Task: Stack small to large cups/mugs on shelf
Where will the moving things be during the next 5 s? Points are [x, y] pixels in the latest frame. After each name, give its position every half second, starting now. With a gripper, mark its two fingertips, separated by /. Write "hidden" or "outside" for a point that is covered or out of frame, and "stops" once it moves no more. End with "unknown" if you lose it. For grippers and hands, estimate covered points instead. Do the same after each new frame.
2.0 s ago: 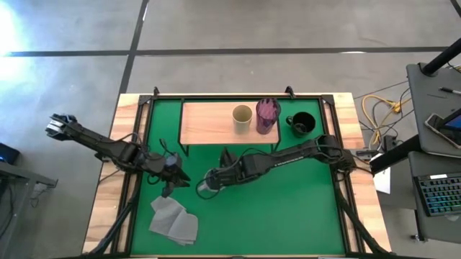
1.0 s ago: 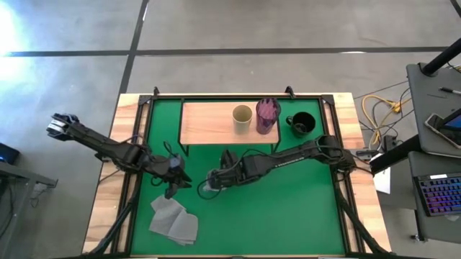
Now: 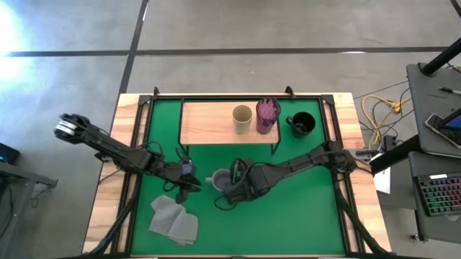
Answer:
robot's left gripper: [203, 187]/[203, 191] [205, 176]/[205, 181] [210, 171]/[211, 176] [213, 178]/[213, 182] [209, 185]/[209, 189] [209, 185]/[209, 190] [209, 187]/[209, 192] stops
robot's right gripper: [242, 182]/[249, 181] [236, 191]/[240, 190] [232, 196]/[235, 196] [234, 194]/[236, 194] [227, 184]/[229, 184] [226, 178]/[228, 177] [232, 173]/[234, 172] [224, 174]/[225, 173] [233, 171]/[234, 171] [229, 174]/[231, 174] [224, 171]/[225, 171]

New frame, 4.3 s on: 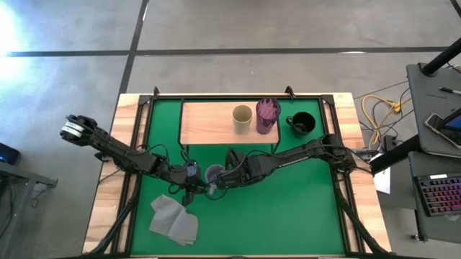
lavender mug: [215, 177] [215, 177] [214, 176] [214, 176] [214, 176] [214, 176] [214, 176] [212, 169] [212, 136] [216, 125] [218, 121]
robot's left gripper: [209, 189]/[209, 193] [210, 189]/[210, 193] [214, 191]/[214, 195] [200, 176]/[200, 180] [198, 163]/[201, 166] [207, 165]/[210, 168] [208, 168]/[211, 171] [207, 160]/[207, 160] [203, 124]/[203, 124] [208, 113]/[208, 113] [209, 109]/[211, 110]
robot's right gripper: [230, 176]/[232, 175] [225, 172]/[227, 172] [225, 169]/[227, 168] [231, 170]/[233, 169] [239, 179]/[248, 177] [248, 194]/[257, 193] [253, 201]/[263, 200] [256, 199]/[266, 197] stops

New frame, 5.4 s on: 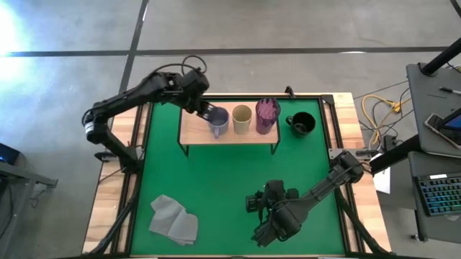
black mug: [302, 124] [302, 124] [302, 124] [302, 124] [302, 124] [302, 124] [302, 124] [302, 124] [302, 124] [301, 125] [312, 132]
robot's left gripper: [204, 108]/[207, 110] [191, 149]/[191, 153] [182, 164]/[181, 168] [171, 161]/[169, 165] [164, 153]/[162, 156] [164, 150]/[163, 154] stops
robot's right gripper: [258, 191]/[268, 190] [239, 174]/[248, 168] [267, 110]/[276, 109] [294, 87]/[304, 89] [300, 88]/[309, 89] [311, 115]/[320, 115] [312, 124]/[320, 127] [309, 126]/[316, 131] [306, 128]/[313, 132] [311, 130]/[312, 130] [324, 136]/[324, 136]

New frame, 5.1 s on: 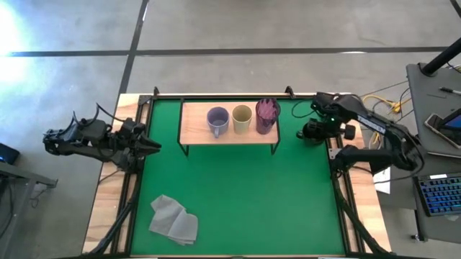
black mug: [313, 133] [321, 147] [319, 153] [312, 163] [284, 177] [257, 188] [237, 189] [230, 189] stops
robot's left gripper: [163, 147]/[162, 150] [163, 146]/[163, 149] [164, 144]/[163, 147] [165, 141]/[164, 144] [165, 140]/[164, 143] [164, 142]/[164, 145] [164, 145]/[164, 147] [164, 150]/[163, 153] [166, 152]/[166, 155] stops
robot's right gripper: [325, 137]/[325, 137] [334, 149]/[334, 149] [330, 154]/[330, 154] [320, 160]/[321, 160] [294, 182]/[294, 182] [264, 182]/[265, 181] [244, 184]/[245, 183] [239, 184]/[239, 184] stops

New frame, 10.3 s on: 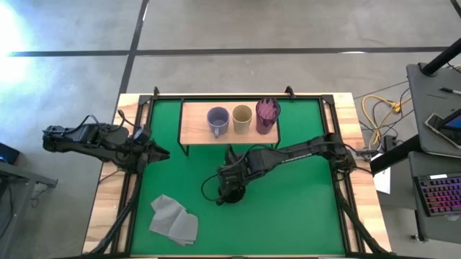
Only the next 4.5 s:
robot's left gripper: [171, 155]/[172, 158] [172, 155]/[172, 158] [171, 155]/[172, 158] [172, 155]/[173, 158] [185, 161]/[185, 164] [207, 173]/[208, 175] [221, 183]/[222, 186] [227, 185]/[228, 188] [228, 184]/[229, 187] [225, 175]/[227, 179]
robot's right gripper: [232, 183]/[240, 179] [244, 181]/[252, 177] [244, 181]/[252, 177] [245, 181]/[253, 177] [250, 189]/[258, 186] [267, 207]/[276, 205] [279, 222]/[288, 221] stops

